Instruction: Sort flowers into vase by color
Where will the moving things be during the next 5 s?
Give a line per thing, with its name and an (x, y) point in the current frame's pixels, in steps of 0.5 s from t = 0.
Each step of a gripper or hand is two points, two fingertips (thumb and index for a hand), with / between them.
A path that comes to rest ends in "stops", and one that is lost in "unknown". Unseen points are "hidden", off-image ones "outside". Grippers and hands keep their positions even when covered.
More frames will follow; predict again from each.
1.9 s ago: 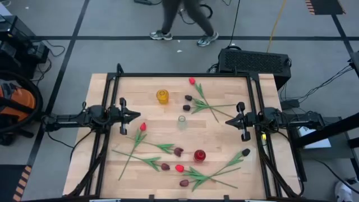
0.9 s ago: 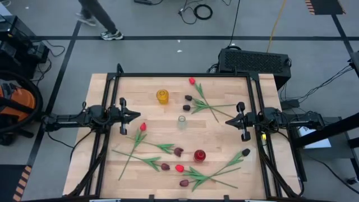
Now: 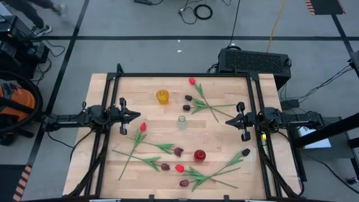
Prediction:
robot's left gripper: (140, 114)/(141, 115) (140, 114)/(141, 115) (140, 114)/(141, 115) (140, 114)/(141, 115) (141, 114)/(141, 115) (140, 114)/(141, 115) (140, 114)/(141, 115) (140, 114)/(141, 115) (140, 112)/(140, 113) (129, 91)/(130, 93) (151, 104)/(151, 106)
robot's right gripper: (225, 123)/(225, 123) (225, 123)/(225, 123) (225, 123)/(225, 123) (225, 123)/(225, 123) (225, 123)/(225, 123) (225, 123)/(225, 123) (235, 105)/(235, 105) (226, 91)/(226, 91) (214, 107)/(214, 107) (214, 104)/(214, 104) (214, 103)/(214, 103)

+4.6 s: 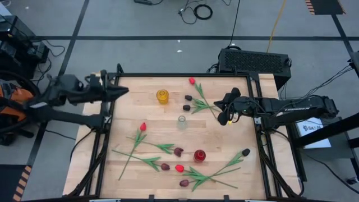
black tulip: (205, 107) (205, 107) (205, 107) (205, 107) (205, 107) (205, 107) (205, 107) (204, 106) (202, 103) (203, 99) (206, 101)
robot's left gripper: (131, 89)/(131, 91) (154, 106)/(154, 107) (158, 106)/(158, 108) (159, 109)/(159, 110) (159, 109)/(159, 110) (159, 109)/(159, 110) (160, 108)/(160, 109) (160, 108)/(160, 109) (160, 107)/(161, 109) (173, 108)/(173, 111) (187, 103)/(188, 113)
robot's right gripper: (214, 103)/(214, 103) (213, 104)/(213, 104) (207, 102)/(207, 102) (207, 107)/(209, 103) (206, 110)/(208, 106) (205, 110)/(205, 106) (204, 110)/(205, 107) (204, 107)/(204, 107) (203, 103)/(203, 103) (206, 99)/(206, 99) (206, 107)/(206, 107)

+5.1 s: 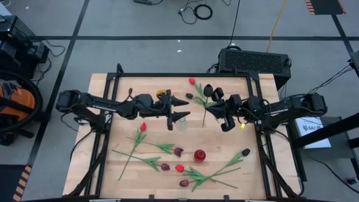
black tulip: (206, 102) (205, 101) (202, 99) (202, 99) (201, 100) (200, 101) (190, 95) (177, 87) (165, 79) (163, 73) (160, 68)
robot's left gripper: (189, 104)/(190, 113) (201, 107)/(202, 117) (202, 104)/(203, 115) (203, 108)/(202, 117) (202, 107)/(202, 110) (201, 110)/(201, 110) (189, 106)/(189, 106) (168, 86)/(168, 86) (168, 89)/(168, 90) (164, 78)/(164, 78) (161, 76)/(161, 77)

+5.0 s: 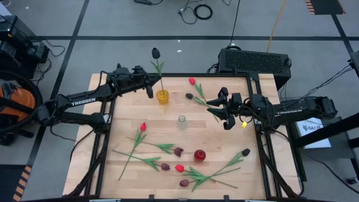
black tulip: (159, 67) (155, 65) (160, 69) (163, 74) stops
black tulip: (207, 105) (207, 105) (207, 105) (207, 105) (207, 105) (207, 105) (207, 105) (207, 105) (206, 106) (203, 106) (196, 98)
red tulip: (203, 97) (203, 97) (203, 97) (203, 97) (203, 97) (203, 97) (203, 97) (203, 97) (200, 99) (194, 103) (191, 105)
robot's left gripper: (161, 76)/(161, 77) (157, 72)/(157, 73) (161, 77)/(161, 78) (163, 82)/(164, 83) (157, 89)/(161, 93) (149, 89)/(153, 94) (151, 100)/(154, 105) (153, 103)/(155, 109) (152, 101)/(155, 106) (152, 101)/(155, 106) (157, 101)/(159, 108)
robot's right gripper: (207, 109)/(206, 103) (207, 109)/(206, 103) (207, 109)/(206, 103) (206, 109)/(206, 104) (204, 112)/(204, 107) (207, 108)/(209, 103) (212, 106)/(215, 102) (208, 108)/(210, 104) (209, 108)/(209, 108) (203, 106)/(203, 106) (200, 101)/(200, 101)

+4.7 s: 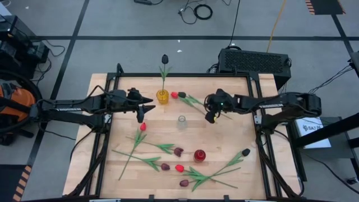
black tulip: (202, 104) (191, 94) (186, 101) (184, 101) (178, 105) (178, 105) (177, 105) (173, 105) (166, 95) (158, 82) (153, 76)
passer-by's hand: outside outside outside outside outside outside outside (11, 6)/(17, 8) (24, 30)/(30, 33) (40, 61)/(46, 64) (34, 102)/(42, 103)
robot's left gripper: (153, 100)/(155, 106) (163, 102)/(165, 109) (172, 101)/(173, 111) (175, 103)/(176, 114) (184, 108)/(185, 119) (184, 107)/(185, 118) (186, 111)/(186, 115) (184, 111)/(184, 111) (171, 93)/(171, 94) (164, 89)/(164, 89) (157, 83)/(157, 84)
robot's right gripper: (204, 106)/(204, 106) (194, 99)/(194, 99) (188, 106)/(188, 106) (185, 107)/(185, 107) (180, 110)/(180, 110) (180, 110)/(180, 110) (180, 110)/(180, 109) (181, 112)/(182, 108) (190, 112)/(190, 106) stops

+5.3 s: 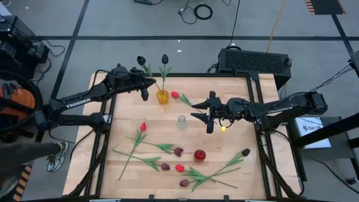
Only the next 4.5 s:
black tulip: (151, 75) (150, 79) (155, 82) (151, 84) stops
robot's left gripper: (155, 80)/(155, 81) (154, 82)/(154, 83) (154, 84)/(156, 88) (145, 93)/(148, 98) (143, 96)/(145, 102) stops
robot's right gripper: (191, 113)/(192, 107) (191, 112)/(192, 106) (191, 112)/(192, 106) (202, 113)/(203, 107) (216, 128)/(217, 122) (223, 150)/(222, 145) (226, 164)/(224, 159) (227, 167)/(225, 162) (227, 165)/(227, 165) (231, 165)/(231, 165)

